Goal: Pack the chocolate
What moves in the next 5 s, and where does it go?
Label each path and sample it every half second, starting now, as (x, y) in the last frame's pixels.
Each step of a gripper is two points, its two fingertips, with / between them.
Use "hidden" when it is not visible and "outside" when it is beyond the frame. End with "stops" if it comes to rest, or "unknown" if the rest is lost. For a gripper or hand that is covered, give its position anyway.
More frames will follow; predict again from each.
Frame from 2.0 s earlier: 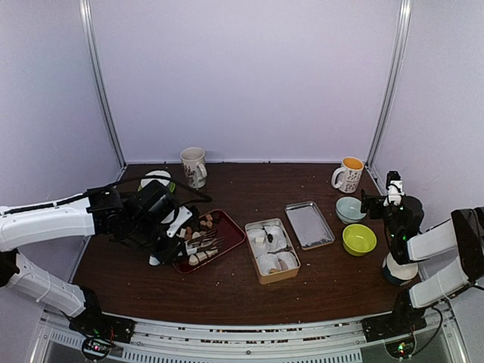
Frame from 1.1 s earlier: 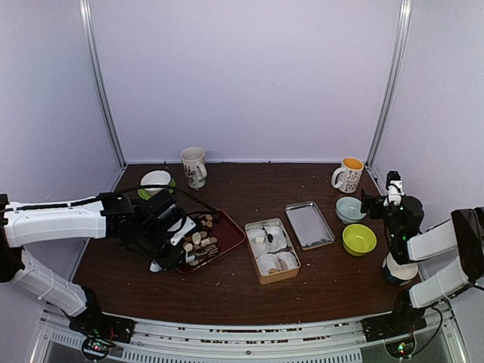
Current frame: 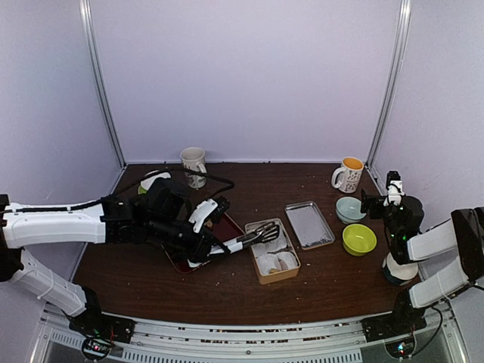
white-handled metal tongs: (234, 246) (252, 268) (254, 266) (253, 267) (246, 273) (242, 276) (242, 276) (242, 276) (231, 260) (214, 235) (203, 234)
white chocolate piece: (270, 233) (285, 260) (286, 262) stops
robot's left gripper: (223, 248)/(228, 252) (242, 269)/(246, 273) (244, 266)/(249, 271) (243, 262)/(253, 271) (234, 231)/(246, 241) (216, 265)/(233, 287) (225, 282)/(239, 302) (229, 283)/(236, 292) (228, 277)/(234, 284) (210, 249)/(216, 254) (193, 243)/(200, 247)
robot's right gripper: (363, 189)/(388, 189) (363, 189)/(388, 189) (363, 189)/(388, 189) (363, 189)/(388, 189) (363, 189)/(388, 189) (363, 189)/(388, 189) (363, 189)/(388, 189) (356, 184)/(381, 180) (334, 198)/(357, 192) (320, 219)/(336, 216) (318, 218)/(333, 216)

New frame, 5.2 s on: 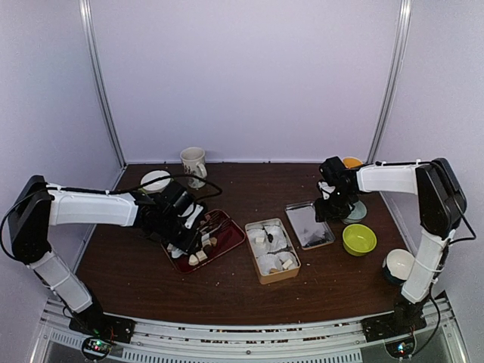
bear-print tin lid: (309, 225) (309, 225) (310, 225) (312, 223) (314, 217) (299, 202) (280, 197) (265, 200) (257, 203) (255, 206) (255, 196)
robot's left gripper: (190, 242)/(201, 248) (182, 226)/(202, 237) (181, 220)/(200, 231) (181, 220)/(200, 231) (180, 218)/(202, 230) (193, 211)/(215, 220) (217, 195)/(234, 199) (228, 199)/(241, 200) (237, 197)/(240, 197) (238, 200)/(240, 199) (237, 190)/(239, 189)
robot's right gripper: (318, 220)/(331, 218) (321, 218)/(333, 216) (325, 228)/(335, 226) (332, 233)/(333, 233) (335, 225)/(335, 225) (333, 202)/(334, 202) (305, 206)/(306, 206) (288, 211)/(288, 211) (281, 215)/(281, 215) (279, 213)/(289, 206) (272, 246)/(289, 209)

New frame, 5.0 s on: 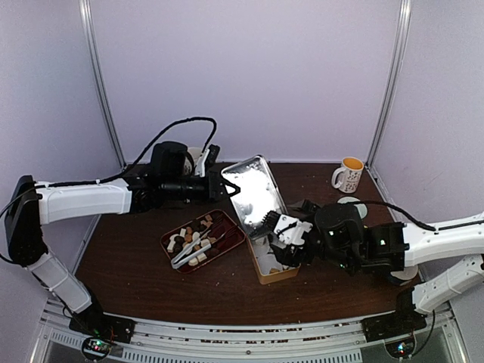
bear-print tin lid: (255, 197) (254, 190) (253, 186) (256, 179) (278, 160) (287, 163) (258, 192) (241, 208) (242, 210) (245, 211) (245, 218)
robot's left gripper: (237, 191)/(239, 190) (234, 186)/(236, 184) (233, 183)/(235, 180) (229, 180)/(235, 169) (187, 162)/(198, 152) (202, 184)/(214, 178) (205, 187)/(213, 186) (213, 194)/(212, 192) (214, 193)/(214, 192) (216, 194)/(214, 192) (218, 198)/(218, 197)
robot's right gripper: (272, 245)/(289, 208) (267, 240)/(277, 203) (261, 229)/(263, 212) (262, 216)/(262, 214) (279, 192)/(281, 190) (298, 185)/(299, 183) (281, 195)/(281, 195) (271, 203)/(270, 203) (275, 202)/(274, 202) (284, 206)/(286, 201) (276, 193)/(282, 188)

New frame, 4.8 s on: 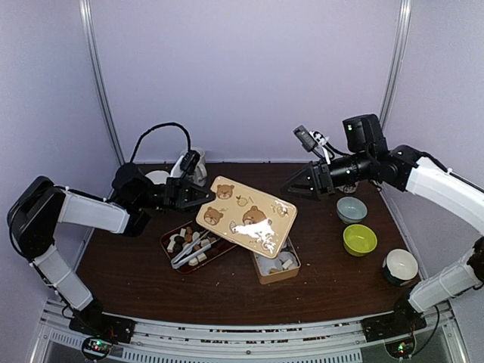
bear-print tin lid: (247, 216) (243, 221) (238, 235) (239, 235) (255, 227) (276, 234) (273, 222) (263, 233) (270, 234) (277, 234) (274, 241)
robot's left gripper: (216, 197)/(215, 196) (218, 199)/(218, 199) (216, 210)/(216, 211) (217, 209)/(217, 210) (218, 202)/(219, 205) (204, 202)/(215, 205) (213, 216)/(226, 220) (207, 223)/(221, 223) (215, 229)/(229, 228) (221, 224)/(235, 224) (227, 225)/(241, 224)
robot's right gripper: (282, 191)/(286, 184) (271, 211)/(277, 207) (258, 222)/(261, 217) (252, 224)/(254, 221) (259, 222)/(259, 221) (276, 228)/(276, 228) (272, 213)/(272, 213) (263, 216)/(263, 216) (279, 219)/(279, 219) (290, 220)/(291, 221) (290, 223)/(291, 228)

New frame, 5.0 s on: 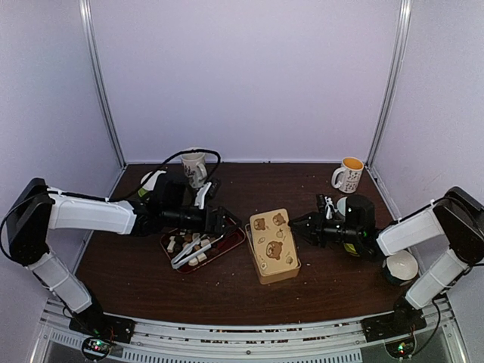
bear-print tin lid: (274, 241) (273, 241) (273, 241) (275, 237) (289, 216) (273, 221) (260, 234) (258, 237) (261, 240) (265, 241) (265, 231)
tan tin box with paper liners: (272, 250) (272, 250) (272, 250) (273, 250) (275, 250) (275, 250) (275, 250) (275, 250) (279, 250) (283, 249) (284, 249)
robot's left gripper: (228, 225)/(241, 224) (231, 231)/(245, 230) (231, 232)/(246, 231) (231, 231)/(246, 230) (231, 232)/(245, 230) (223, 228)/(237, 227) (226, 246)/(239, 244) (236, 257)/(242, 256) (240, 258)/(241, 258) (246, 259)/(247, 259) (257, 251)/(257, 251)
robot's right gripper: (289, 223)/(291, 228) (286, 225)/(294, 231) (286, 234)/(292, 237) (288, 228)/(290, 229) (290, 211)/(291, 211) (267, 208)/(267, 208) (257, 223)/(257, 223) (262, 222)/(262, 222) (265, 228)/(265, 228) (267, 229)/(267, 229) (267, 217)/(267, 218)

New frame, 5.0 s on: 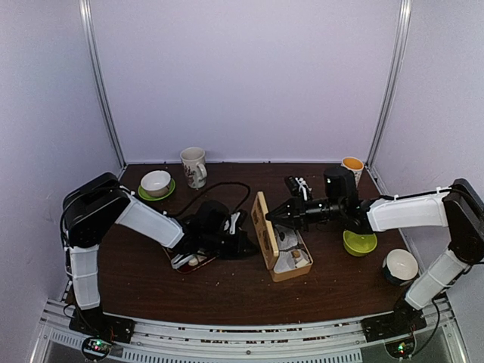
white chocolate piece: (301, 262) (301, 262) (302, 262) (311, 261) (316, 259) (317, 259) (317, 259) (313, 260) (303, 262) stops
bear-print tin lid: (265, 231) (268, 233) (272, 233) (274, 241) (274, 245) (272, 246) (269, 247) stops
tan tin box with paper liners: (284, 249) (284, 249) (284, 249) (293, 247) (300, 245) (300, 245) (300, 245) (296, 246) (287, 248) stops
robot's left gripper: (257, 251)/(257, 251) (261, 248)/(261, 248) (261, 249)/(261, 249) (262, 250)/(262, 250) (265, 247)/(265, 247) (262, 247)/(263, 247) (250, 244)/(252, 243) (240, 258)/(244, 257) (244, 254)/(248, 254) stops
robot's right gripper: (267, 217)/(267, 217) (273, 219)/(274, 219) (280, 219)/(281, 220) (287, 227)/(288, 228) (290, 233)/(291, 234) (293, 231)/(298, 235) (299, 223)/(310, 227) (297, 231)/(317, 234) (282, 236)/(302, 240) (285, 232)/(306, 235) (275, 229)/(287, 231)

